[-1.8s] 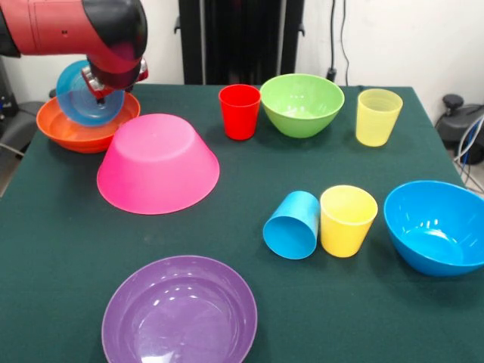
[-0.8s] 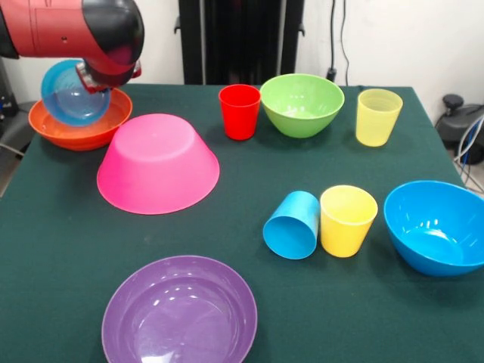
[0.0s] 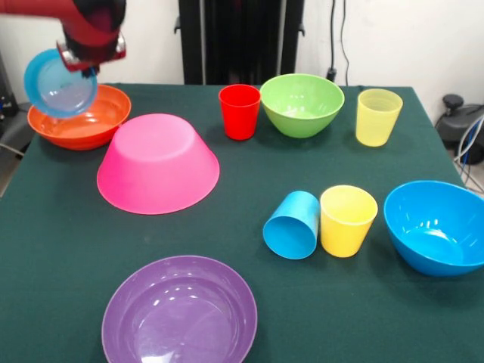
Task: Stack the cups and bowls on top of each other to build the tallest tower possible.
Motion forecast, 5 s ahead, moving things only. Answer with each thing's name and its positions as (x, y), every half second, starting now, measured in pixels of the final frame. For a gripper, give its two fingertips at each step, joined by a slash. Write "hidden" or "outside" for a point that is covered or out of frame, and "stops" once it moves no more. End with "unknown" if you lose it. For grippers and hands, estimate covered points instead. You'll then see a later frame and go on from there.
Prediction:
translucent blue bowl: (60, 83) (40, 52) (58, 80) (92, 106) (151, 104) (194, 119) (175, 132) (147, 121) (132, 119) (129, 127) (124, 126)
gripper: (95, 77)/(95, 77) (77, 49)/(77, 49) (98, 76)/(98, 76) (142, 112)/(142, 112) (194, 109)/(194, 109) (235, 128)/(235, 128) (212, 142)/(212, 142) (178, 130)/(178, 130) (170, 131)/(170, 131) (165, 138)/(165, 138) (161, 136)/(161, 136)

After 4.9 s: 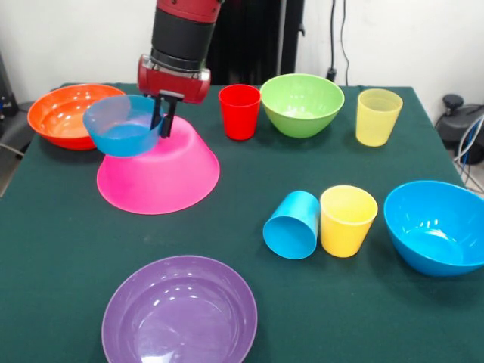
translucent blue bowl: (123, 126) (134, 129) (147, 131) (166, 132) (188, 130) (193, 128) (167, 112) (149, 102) (147, 99) (151, 102) (149, 104)
gripper: (160, 136)/(160, 136) (168, 138)/(168, 138) (184, 139)/(184, 139) (200, 138)/(200, 138) (221, 134)/(221, 134) (226, 133)/(226, 133) (209, 124)/(209, 124) (185, 115)/(185, 115) (178, 109)/(178, 109) (187, 116)/(187, 116) (184, 116)/(184, 116)

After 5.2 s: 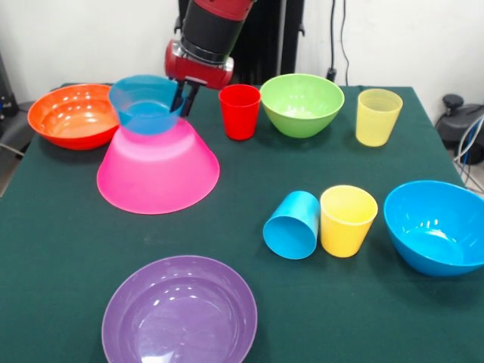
translucent blue bowl: (147, 104) (138, 104) (126, 101) (129, 110) (143, 118) (149, 121) (154, 121) (170, 118) (172, 116) (165, 111) (157, 105)
gripper: (180, 115)/(180, 115) (173, 115)/(173, 115) (163, 114)/(163, 114) (167, 120)/(167, 120) (181, 128)/(181, 128) (186, 130)/(186, 130) (192, 129)/(192, 129) (209, 126)/(209, 126) (205, 122)/(205, 122) (199, 118)/(199, 118) (191, 114)/(191, 114)

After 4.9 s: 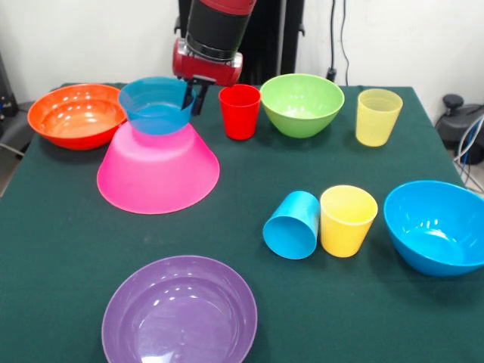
translucent blue bowl: (157, 105) (156, 104) (157, 103) (153, 101) (150, 100) (150, 106) (153, 118) (153, 119) (151, 119) (148, 121) (147, 122)
gripper: (191, 114)/(191, 114) (190, 113)/(190, 113) (193, 113)/(193, 113) (187, 110)/(187, 110) (184, 109)/(184, 109) (185, 115)/(185, 115) (198, 119)/(173, 113) (197, 119)/(172, 113) (193, 120)/(168, 114) (185, 121)/(159, 115) (188, 121)/(161, 115)

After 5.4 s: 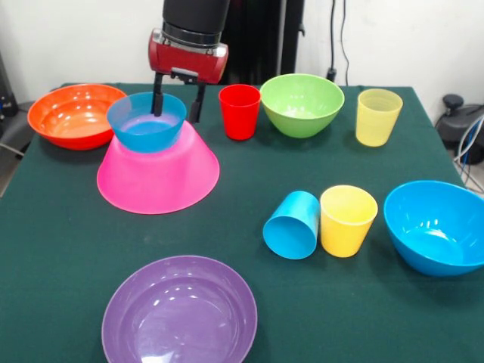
gripper: (191, 122)/(164, 117) (188, 118)/(159, 112) (194, 115)/(165, 110) (202, 120)/(172, 115) (225, 127)/(193, 122) (224, 128)/(192, 123) (225, 129)/(192, 124) (231, 141)/(196, 136) (256, 142)/(220, 141) (280, 149)/(242, 153) (333, 182)/(296, 186)

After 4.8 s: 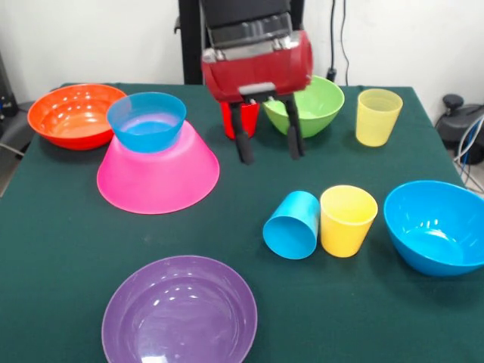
gripper: (288, 154)/(251, 157) (344, 188)/(308, 193) (356, 212)/(320, 216) (342, 221)/(307, 223) (328, 212)/(297, 212) (326, 206)/(296, 206) (327, 206)/(297, 207) (327, 206)/(296, 207) (330, 194)/(296, 196) (354, 177)/(317, 180) (366, 175)/(332, 184)

